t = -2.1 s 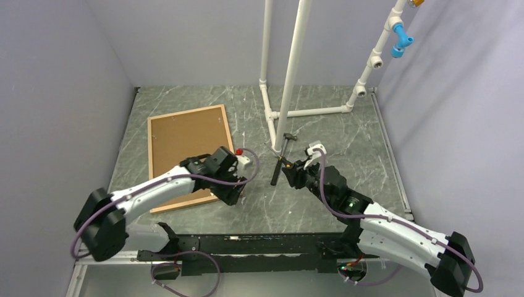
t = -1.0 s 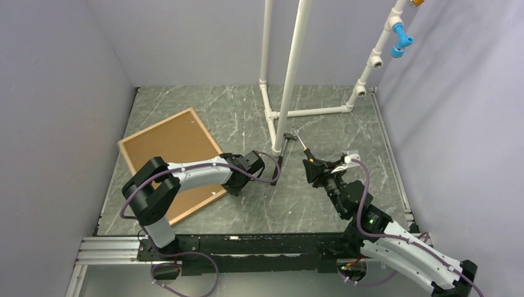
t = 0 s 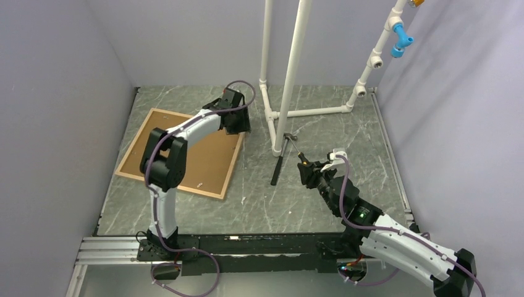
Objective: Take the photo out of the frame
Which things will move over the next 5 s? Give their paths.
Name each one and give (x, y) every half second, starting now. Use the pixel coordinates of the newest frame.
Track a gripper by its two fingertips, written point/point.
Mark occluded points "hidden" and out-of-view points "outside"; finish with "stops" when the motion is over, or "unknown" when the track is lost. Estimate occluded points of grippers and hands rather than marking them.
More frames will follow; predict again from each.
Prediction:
wooden picture frame: (184, 151) (184, 151) (184, 151) (184, 151) (185, 152) (186, 153) (192, 156) (199, 159) stops
black and yellow screwdriver: (302, 158) (298, 160) (297, 160) (297, 160) (297, 161) (297, 161) (293, 164) (281, 164) (257, 163) (253, 165) (250, 166)
robot's left gripper: (239, 133)/(250, 130) (190, 167)/(212, 158) (163, 195)/(178, 175) (167, 198)/(173, 179) (172, 190)/(172, 182) (174, 189)/(174, 185) (192, 194)/(192, 190) (203, 203)/(205, 188) (200, 195)/(213, 181) (213, 186)/(216, 184) (219, 187)/(219, 187)
robot's right gripper: (299, 163)/(306, 162) (296, 165)/(303, 163) (295, 165)/(302, 164) (296, 165)/(302, 163) (295, 165)/(302, 163) (295, 165)/(302, 163) (292, 168)/(299, 166) (278, 170)/(285, 168) (255, 173)/(262, 170) (254, 170)/(260, 167) (252, 168)/(259, 165)

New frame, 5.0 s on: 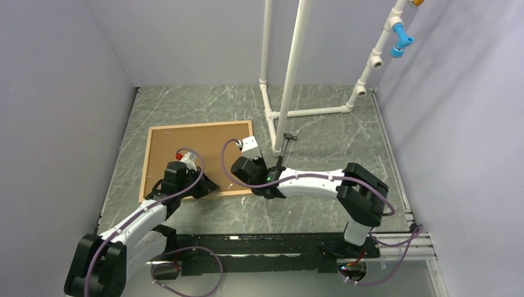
wooden picture frame: (199, 159) (199, 159) (199, 159) (199, 159) (199, 159) (199, 159) (199, 159) (199, 159) (198, 160) (192, 162) (186, 165)
black and yellow screwdriver: (251, 166) (249, 164) (250, 162) (253, 160) (258, 150) (263, 162) (249, 177) (254, 183) (268, 172) (275, 169) (283, 167)
robot's left gripper: (219, 187)/(219, 187) (217, 189)/(217, 189) (216, 188)/(216, 188) (216, 188)/(216, 188) (214, 185)/(214, 185) (202, 195)/(215, 188) (204, 197)/(214, 189) (197, 202)/(208, 191) (212, 184)/(226, 186) (223, 189)/(235, 197) (219, 191)/(229, 197)
robot's right gripper: (252, 168)/(259, 165) (252, 166)/(258, 163) (251, 162)/(258, 159) (249, 161)/(255, 159) (253, 148)/(260, 146) (268, 171)/(274, 168) (253, 186)/(258, 182) (254, 192)/(260, 188) (273, 176)/(279, 173) (287, 172)/(294, 170) (288, 173)/(295, 171)

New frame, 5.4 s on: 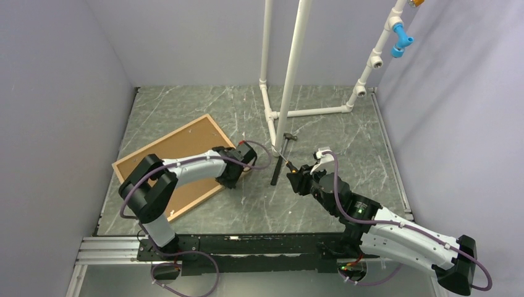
wooden picture frame: (181, 167) (189, 158) (194, 153) (194, 153) (194, 153) (194, 153) (194, 153) (194, 153) (196, 150) (198, 147) (200, 143)
black and yellow screwdriver: (289, 165) (286, 168) (278, 169) (257, 160) (248, 141) (244, 137) (242, 139) (249, 132) (257, 159) (259, 165) (258, 170)
robot's left gripper: (223, 183)/(226, 185) (234, 137)/(236, 136) (228, 135)/(243, 128) (207, 171)/(222, 167) (198, 195)/(213, 189) (198, 198)/(212, 191) (197, 199)/(211, 192) (195, 200)/(210, 193) (209, 198)/(217, 196) (226, 195)/(235, 194) (228, 190)/(243, 189)
robot's right gripper: (289, 173)/(295, 171) (287, 175)/(294, 173) (279, 179)/(285, 177) (254, 167)/(261, 165) (243, 144)/(250, 142) (242, 141)/(248, 140) (238, 144)/(245, 142) (246, 136)/(253, 135) (257, 167)/(263, 165) (259, 173)/(265, 171) (261, 178)/(267, 176)

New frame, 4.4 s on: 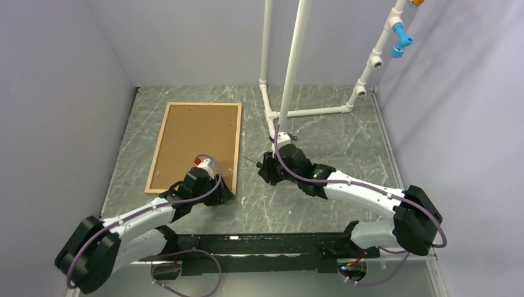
black and yellow screwdriver: (259, 165) (258, 169) (248, 167) (246, 165) (246, 167) (246, 167) (246, 165) (247, 164) (247, 164) (243, 169) (244, 161)
robot's left gripper: (223, 197)/(233, 195) (232, 190)/(245, 189) (205, 194)/(220, 189) (206, 196)/(220, 190) stops
robot's right gripper: (260, 172)/(266, 170) (261, 178)/(268, 176) (248, 174)/(254, 172) (246, 173)/(252, 170) (244, 175)/(251, 173) (245, 176)/(252, 173) (241, 176)/(248, 174) (247, 169)/(254, 167) (247, 173)/(254, 171) (242, 177)/(249, 175) (242, 169)/(249, 167)

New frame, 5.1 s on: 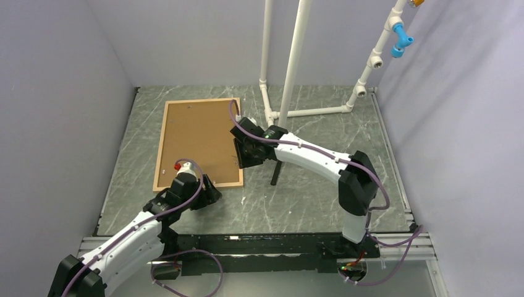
black and yellow screwdriver: (244, 158) (245, 162) (244, 168) (246, 171) (245, 173) (238, 175) (244, 160) (272, 172) (285, 177) (295, 181) (284, 185)
robot's right gripper: (241, 167)/(248, 165) (241, 170)/(248, 170) (240, 177)/(248, 177) (241, 181)/(249, 181) (241, 184)/(248, 185) (233, 187)/(240, 190) (237, 174)/(243, 176) (264, 182)/(271, 181) (286, 186)/(293, 186) (289, 188)/(296, 188) (275, 185)/(288, 185)

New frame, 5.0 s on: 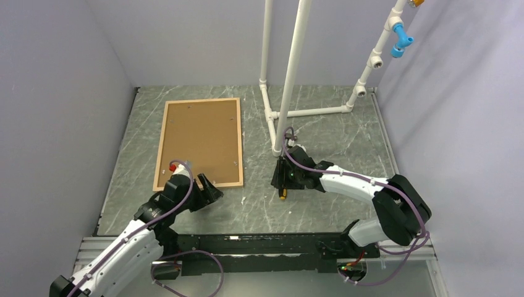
robot's left gripper: (208, 200)/(222, 193) (205, 196)/(219, 188) (194, 205)/(207, 196) (182, 216)/(195, 205) (182, 216)/(195, 203) (181, 210)/(198, 193) (179, 203)/(196, 184) (178, 200)/(194, 182) (181, 186)/(198, 171) (187, 186)/(203, 173) (194, 192)/(206, 179)
robot's right gripper: (275, 185)/(288, 185) (265, 176)/(287, 172) (236, 187)/(253, 167) (221, 192)/(227, 175) (226, 191)/(228, 183) (227, 189)/(228, 184) (225, 192)/(226, 188) (225, 196)/(226, 193) (236, 204)/(241, 191) (249, 188)/(259, 175) (251, 171)/(262, 159)

